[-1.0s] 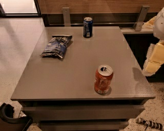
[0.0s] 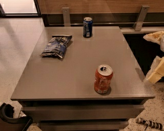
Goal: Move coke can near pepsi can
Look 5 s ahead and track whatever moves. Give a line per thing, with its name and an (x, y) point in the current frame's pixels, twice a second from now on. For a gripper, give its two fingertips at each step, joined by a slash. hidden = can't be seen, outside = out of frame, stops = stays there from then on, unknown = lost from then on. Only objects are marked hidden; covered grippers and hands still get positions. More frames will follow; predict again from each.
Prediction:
robot gripper: (144, 37)/(145, 82) (139, 46)/(141, 91) (132, 46)/(133, 91) (127, 46)/(127, 90) (122, 50)/(122, 90) (118, 54)/(119, 93) (115, 59)/(117, 99) (111, 63)/(113, 99) (106, 67)/(106, 94) (102, 71)/(102, 89) (101, 72)/(100, 87)

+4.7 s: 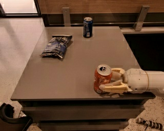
red coke can: (103, 79) (102, 79) (102, 79) (104, 66) (107, 49) (111, 37) (112, 29) (109, 26) (106, 27) (104, 30) (104, 30)
robot gripper: (101, 72)/(100, 87) (101, 72)/(100, 87) (101, 72)/(100, 87) (103, 59)/(102, 73) (106, 43)/(106, 54) (110, 32)/(109, 41) (110, 26)/(109, 32) (107, 23)/(106, 29) (104, 24)/(103, 30) (102, 27)/(101, 33) (102, 27)/(101, 33)

